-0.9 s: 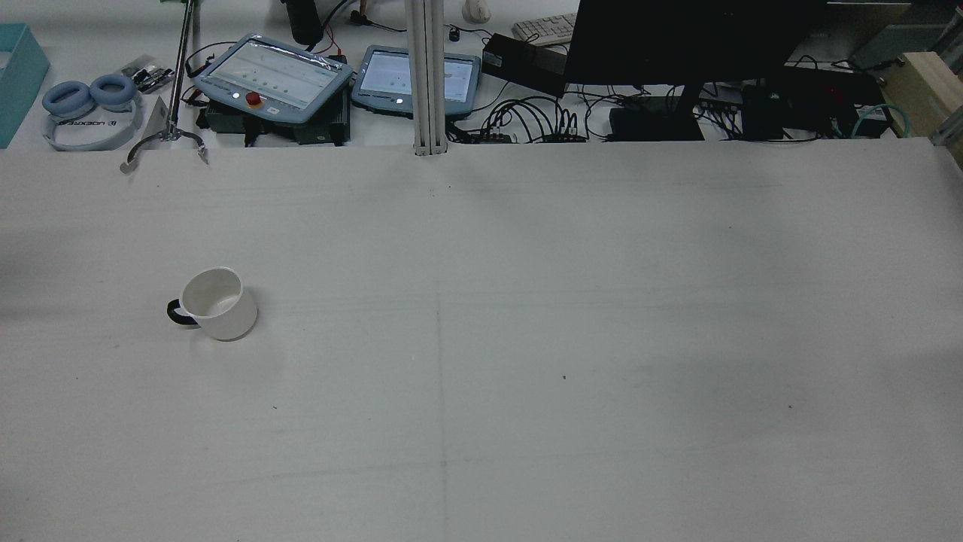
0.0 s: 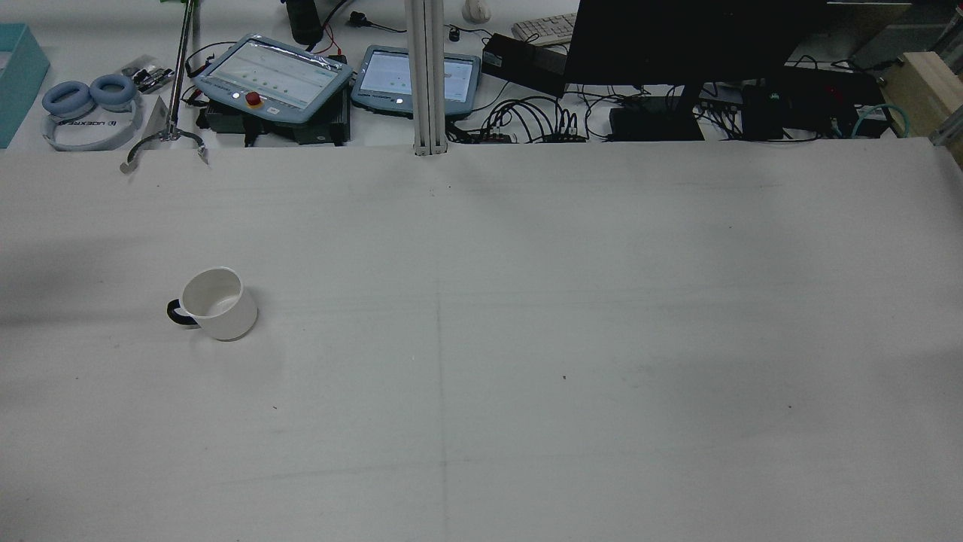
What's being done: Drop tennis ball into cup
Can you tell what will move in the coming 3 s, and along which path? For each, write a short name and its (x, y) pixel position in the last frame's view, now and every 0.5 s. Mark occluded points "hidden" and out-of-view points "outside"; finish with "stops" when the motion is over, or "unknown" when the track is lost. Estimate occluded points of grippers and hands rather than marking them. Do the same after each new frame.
yellow tennis ball: hidden hidden (176, 245) (209, 280) (221, 302) stops
robot's left hand: outside (132, 206) (218, 240) (211, 246) (133, 188) outside outside

